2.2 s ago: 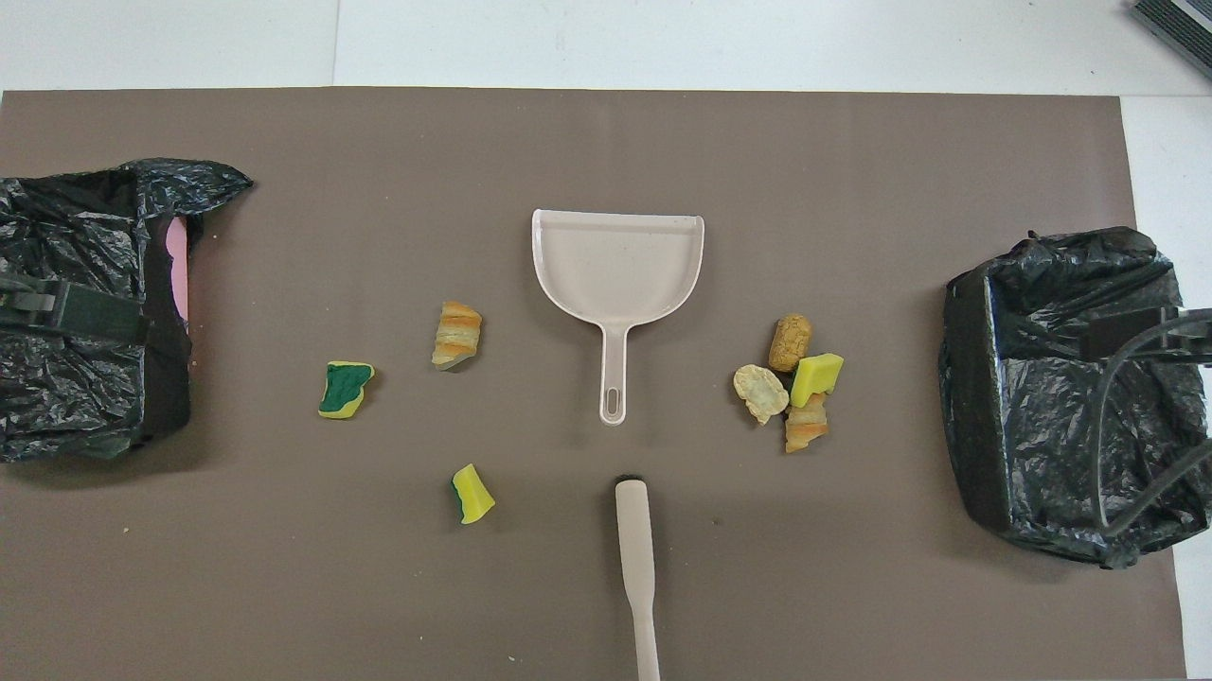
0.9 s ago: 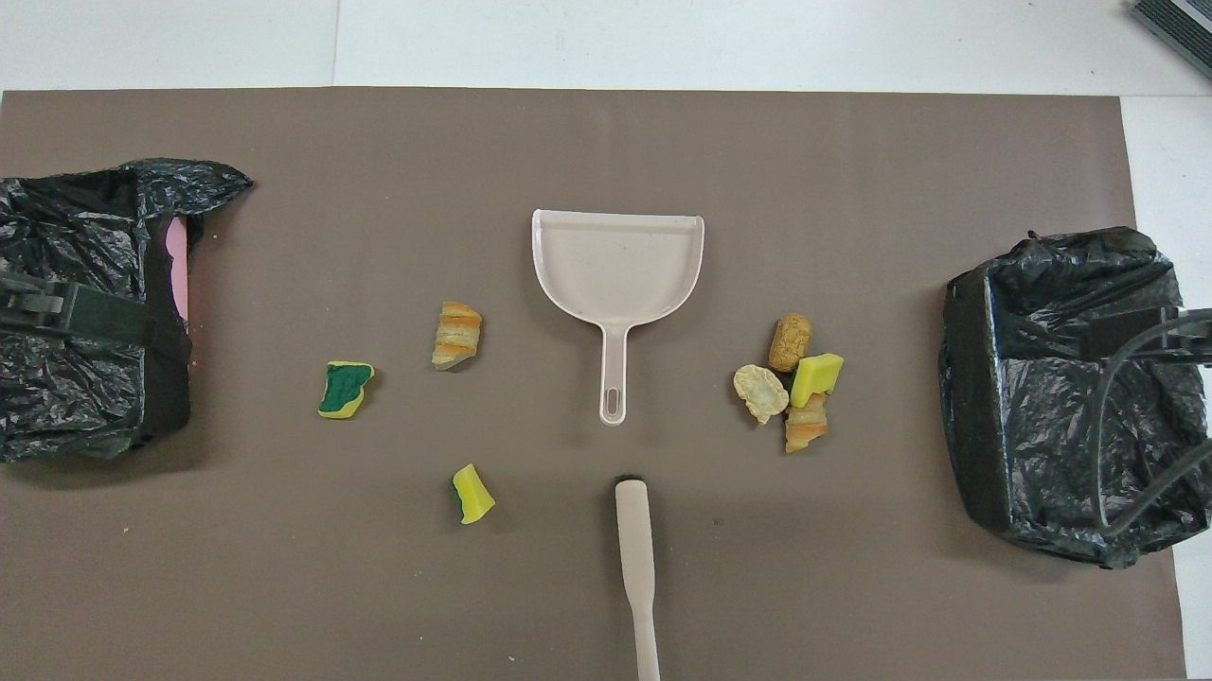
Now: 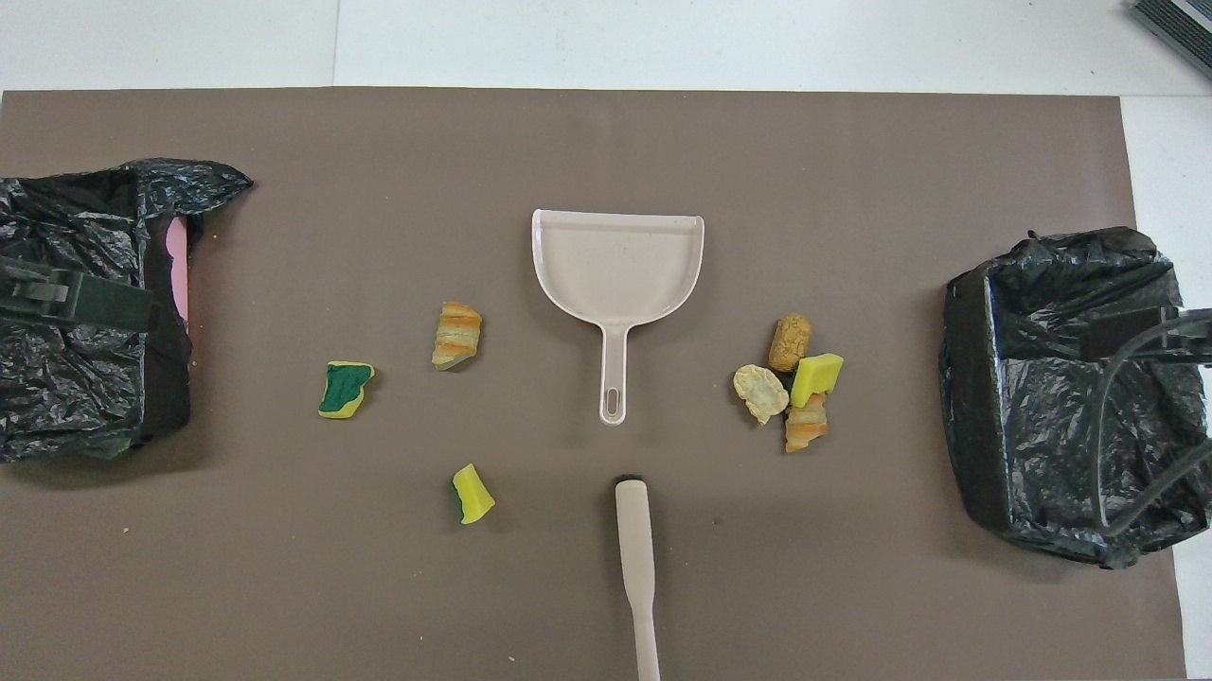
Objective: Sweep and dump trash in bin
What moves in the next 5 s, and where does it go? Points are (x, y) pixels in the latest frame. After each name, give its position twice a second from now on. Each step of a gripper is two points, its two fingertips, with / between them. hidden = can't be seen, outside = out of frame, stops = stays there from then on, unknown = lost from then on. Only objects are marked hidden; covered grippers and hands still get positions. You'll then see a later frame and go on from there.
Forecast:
robot's left gripper: (146, 316)/(26, 300) (146, 316)/(26, 300) (144, 315)/(25, 300) (144, 315)/(25, 299) (144, 314)/(25, 299) (168, 326)/(51, 308) (374, 432)/(274, 402) (552, 512)/(466, 498) (661, 617)/(584, 609) (679, 675)/(605, 671) (678, 669)/(617, 668)

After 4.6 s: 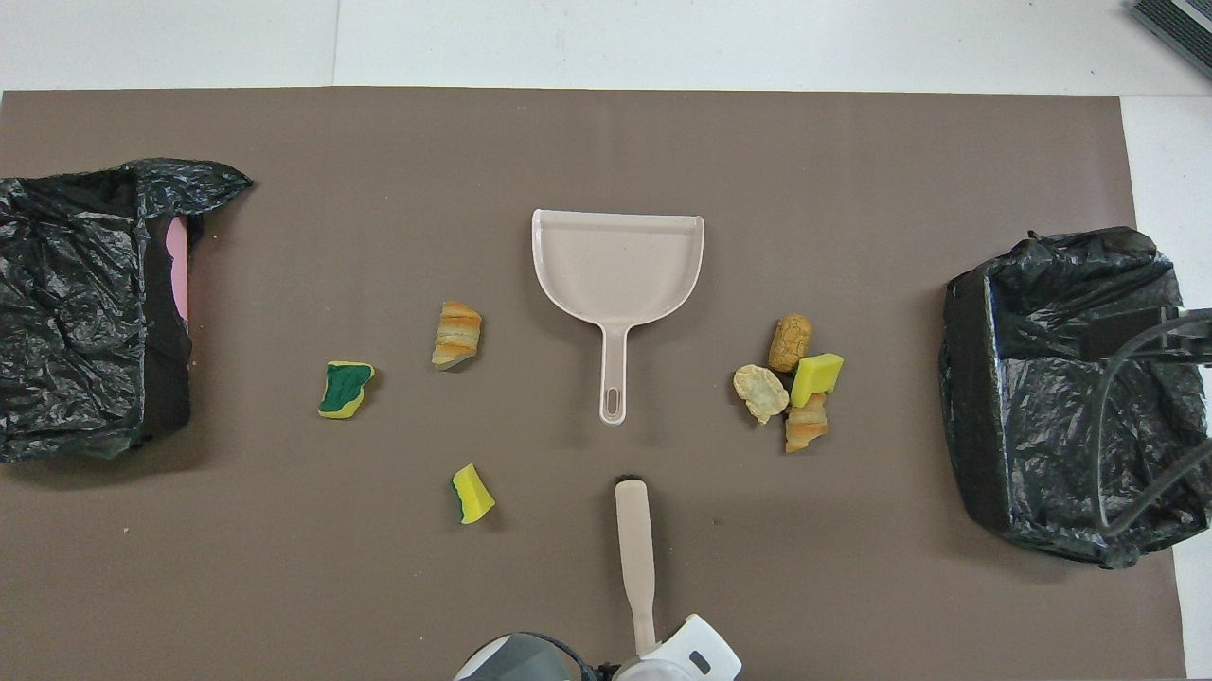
beige hand brush: (638, 579) (637, 579) (616, 565) (537, 515) (424, 449) (325, 441) (252, 440) (254, 452) (293, 446) (352, 447) (376, 454)
green and yellow sponge piece: (345, 388) (345, 388) (345, 388) (345, 388) (345, 388) (345, 388) (345, 388) (345, 388) (346, 388) (388, 385) (416, 388)
robot's left gripper: (683, 675)/(612, 673) (673, 672)/(618, 671) (646, 668)/(625, 667) (561, 607)/(539, 610) (451, 530)/(428, 536) (350, 513)/(327, 521) (291, 503)/(268, 514) (292, 518)/(269, 528) (323, 509)/(302, 516) (381, 515)/(359, 520) (401, 521)/(379, 525)
robot's right gripper: (1206, 351)/(1091, 346) outside/(1111, 350) (1167, 364)/(1052, 364) (971, 352)/(875, 334) (795, 339)/(710, 320) (699, 363)/(624, 350) (655, 392)/(584, 384) (650, 397)/(588, 392) (624, 395)/(611, 394) (623, 391)/(616, 390) (647, 399)/(615, 399)

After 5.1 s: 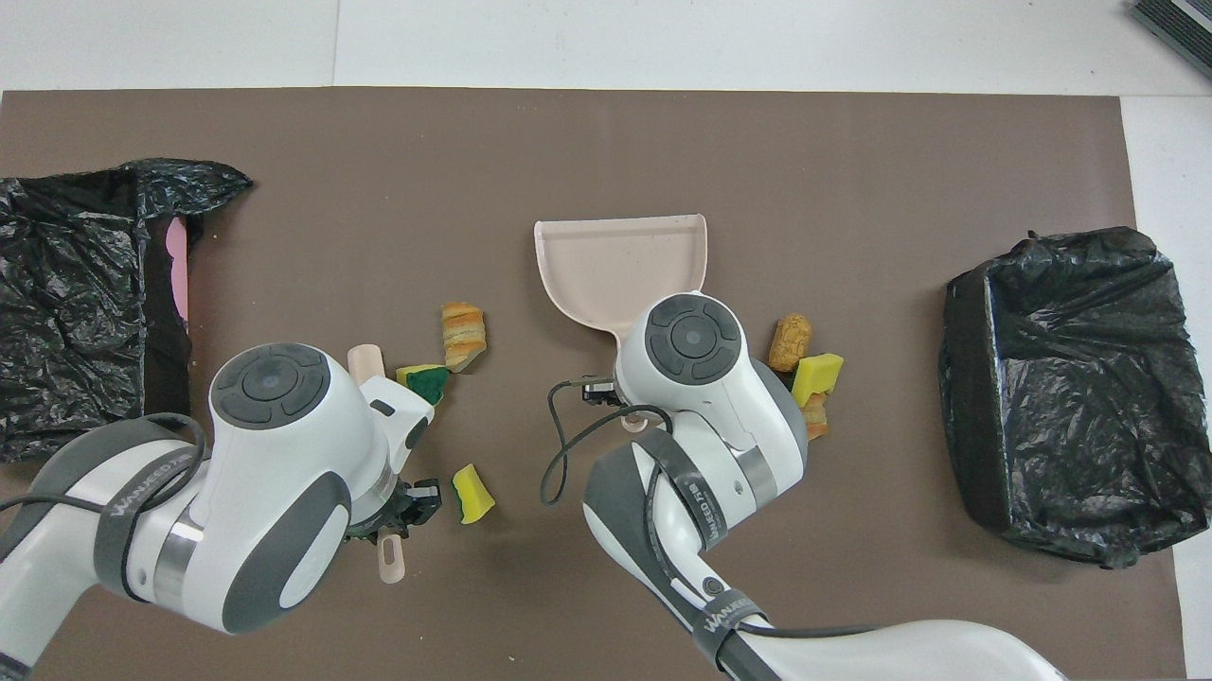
beige dustpan: (625, 280) (625, 280) (628, 282) (666, 282) (667, 334) (662, 378) (641, 404) (631, 412) stops
beige hand brush: (377, 456) (422, 522) (463, 568) (471, 565) (458, 502) (455, 447) (472, 431) (485, 436) (524, 459) (535, 457) (465, 389)
green and yellow sponge piece: (419, 390) (415, 395) (415, 395) (415, 395) (417, 389) (433, 373) (468, 348) (497, 339) (537, 339) (547, 339) (547, 330)
yellow sponge wedge with green edge: (472, 494) (472, 494) (472, 494) (472, 494) (476, 453) (484, 413) (500, 395) (519, 398) (553, 413) (580, 431) (584, 433)
striped croissant piece: (462, 335) (462, 335) (462, 335) (462, 335) (462, 335) (470, 330) (492, 314) (511, 299) (519, 289) stops
robot's left gripper: (401, 527)/(379, 532) (475, 578)/(455, 592) (530, 612)/(515, 630) (549, 595)/(536, 615) (536, 531)/(526, 550) (525, 468)/(513, 486) (529, 479)/(514, 492) (528, 497)/(510, 506) (547, 528)/(528, 530) (551, 543)/(530, 542) (454, 473)/(433, 472)
robot's right gripper: (655, 394)/(613, 396) (671, 374)/(602, 376) (647, 377)/(624, 378) (731, 379)/(707, 389) (807, 397)/(791, 416) (777, 400)/(770, 424) (754, 403)/(752, 427) (742, 414)/(739, 438) stops

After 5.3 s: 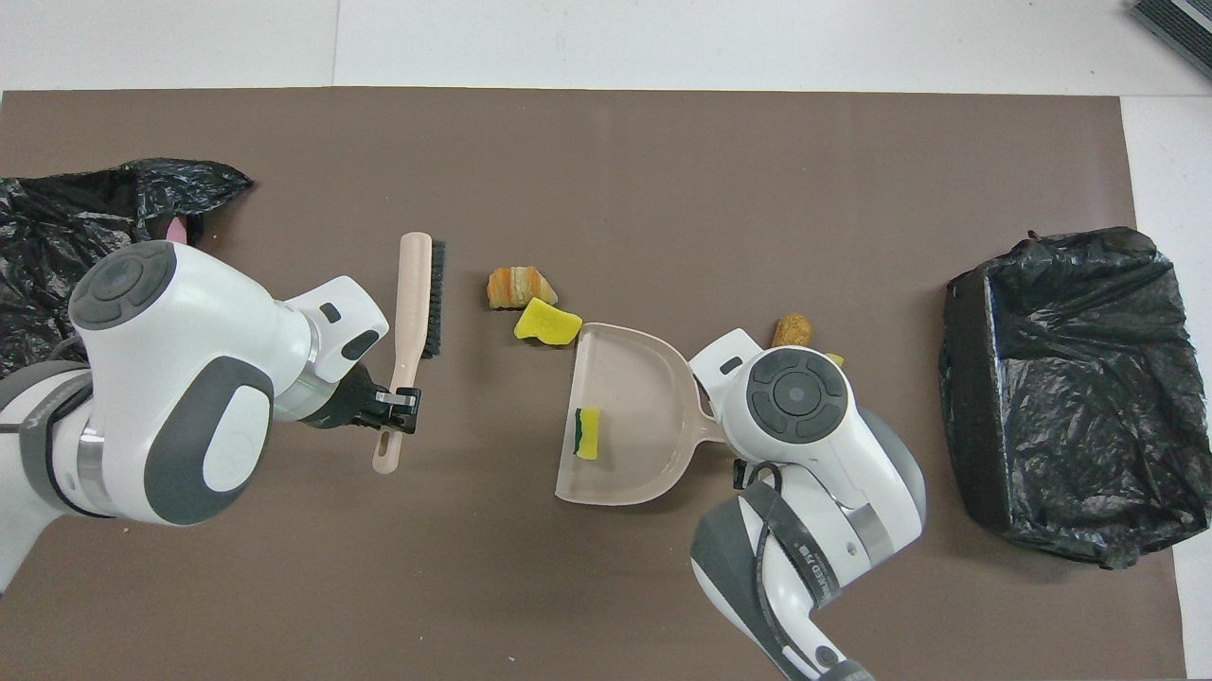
beige dustpan: (634, 416) (634, 416) (634, 416) (634, 416) (634, 416) (637, 413) (707, 383) (855, 353) (1074, 355) (1177, 386) (1178, 398)
beige hand brush: (411, 339) (426, 288) (481, 333) (542, 401) (570, 439) (538, 451) (526, 510) (536, 581) (557, 624) stops
green and yellow sponge piece: (547, 323) (547, 323) (558, 340) (597, 392) (625, 419) (611, 412) (675, 380) (818, 350) (1033, 354) (1132, 388) (1131, 405)
yellow sponge wedge with green edge: (585, 433) (585, 433) (585, 433) (592, 441) (614, 465) (614, 462) (676, 434) (811, 407) (1015, 411) (1120, 443) (1140, 457)
striped croissant piece: (521, 288) (521, 288) (538, 305) (591, 350) (621, 352) (622, 362) (691, 331) (840, 295) (1060, 293) (1149, 328) (1133, 351)
robot's left gripper: (408, 417)/(389, 416) (416, 363)/(399, 360) (460, 407)/(444, 398) (498, 486)/(484, 473) (522, 524)/(507, 510) (498, 553)/(479, 539) (487, 589)/(463, 586) outside outside outside outside
robot's right gripper: (746, 421)/(743, 444) (746, 421)/(742, 444) (745, 421)/(741, 445) (745, 423)/(741, 446) (745, 423)/(741, 446) (745, 423)/(741, 446) (793, 399)/(788, 423) (994, 371)/(986, 398) outside outside outside

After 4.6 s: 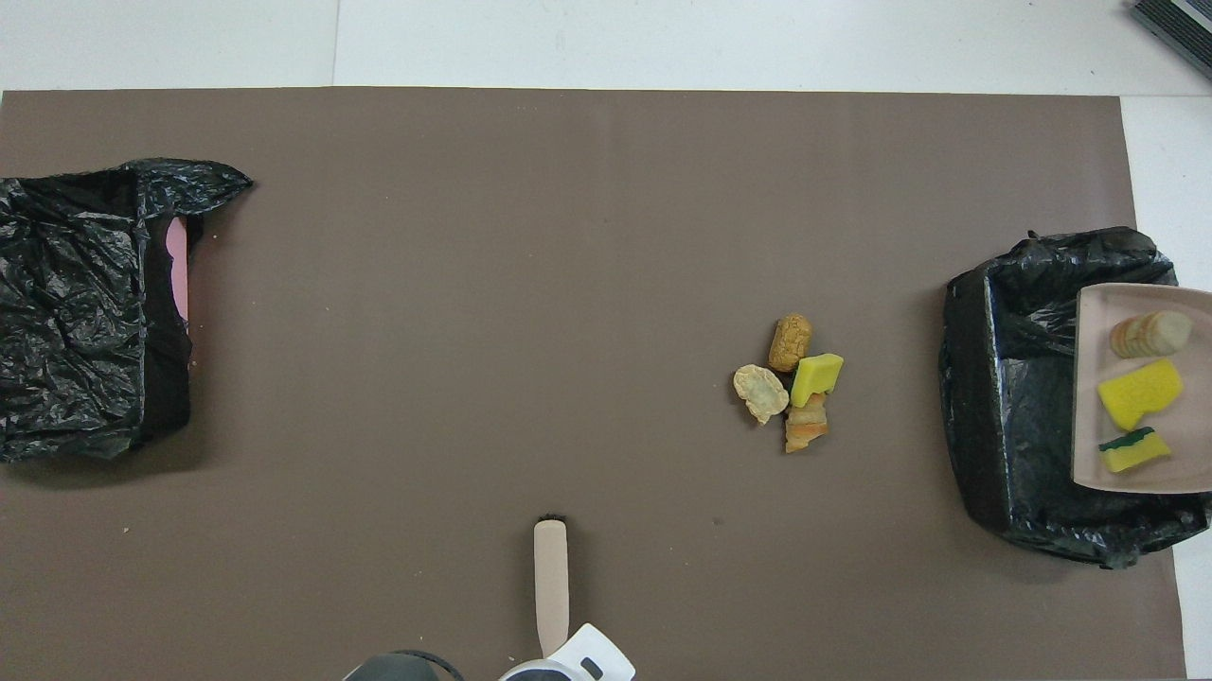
beige dustpan: (1187, 392) (1174, 401) (1180, 402) (1178, 400) (1165, 405) (1111, 325) (962, 260) (767, 238) (604, 231) (536, 262) (535, 265)
green and yellow sponge piece: (1140, 393) (1128, 410) (1132, 414) (1075, 424) (1068, 432) (1083, 421) hidden (1089, 416) stops
yellow sponge wedge with green edge: (1134, 450) (1142, 460) (1133, 463) (1089, 470) (1086, 485) (1095, 476) hidden (1098, 473) stops
striped croissant piece: (1149, 335) (1126, 357) (1114, 365) (1038, 365) (1038, 365) hidden hidden (1038, 365) stops
robot's left gripper: outside outside (539, 500)/(455, 503) (411, 411)/(309, 404) (313, 365)/(202, 361) (263, 350)/(152, 342) (104, 334)/outside (67, 314)/outside (24, 341)/outside stops
robot's right gripper: outside outside outside outside outside outside (1071, 337)/(1045, 359) (792, 355)/(765, 360) (599, 331)/(573, 330) (541, 357)/(517, 356) (558, 364)/(504, 362)

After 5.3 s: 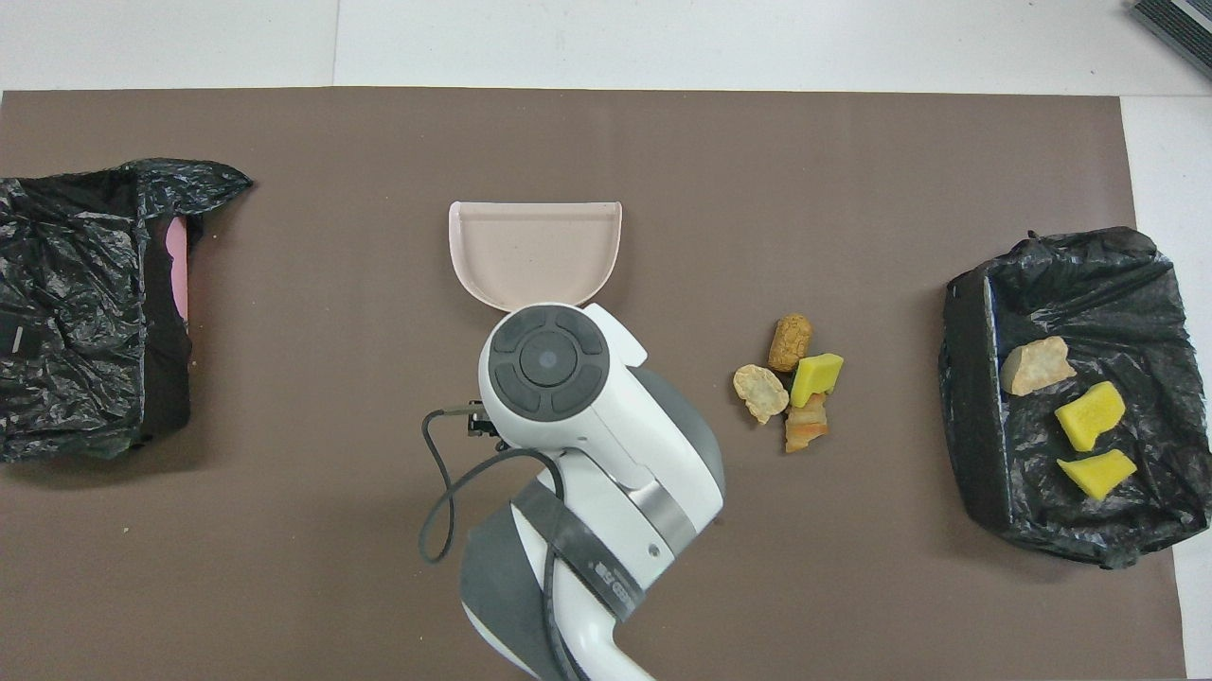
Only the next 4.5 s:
beige dustpan: (534, 267) (534, 267) (534, 267) (534, 267) (534, 267) (534, 267) (534, 267) (534, 267) (537, 265) (552, 293)
beige hand brush: (553, 615) (553, 615) (553, 615) (553, 615) (553, 615) (568, 609) (677, 565) (829, 488) (894, 423) (838, 426)
yellow sponge piece: (816, 376) (816, 376) (816, 376) (816, 376) (816, 376) (816, 376) (816, 376) (816, 376) (816, 376) (792, 385)
robot's left gripper: (23, 344)/outside (23, 344)/outside (23, 344)/outside (30, 350)/outside (224, 378)/(107, 354) (501, 384)/(415, 373) (565, 373)/(493, 371) (564, 360)/(498, 360) (540, 358)/(510, 354) (513, 378)/(491, 367)
robot's right gripper: (586, 425)/(505, 426) (597, 594)/(513, 600) (587, 660)/(511, 669) outside outside (584, 679)/outside (693, 645)/(671, 650) (860, 545)/(837, 546) (915, 474)/(894, 477) (868, 475)/(848, 478)

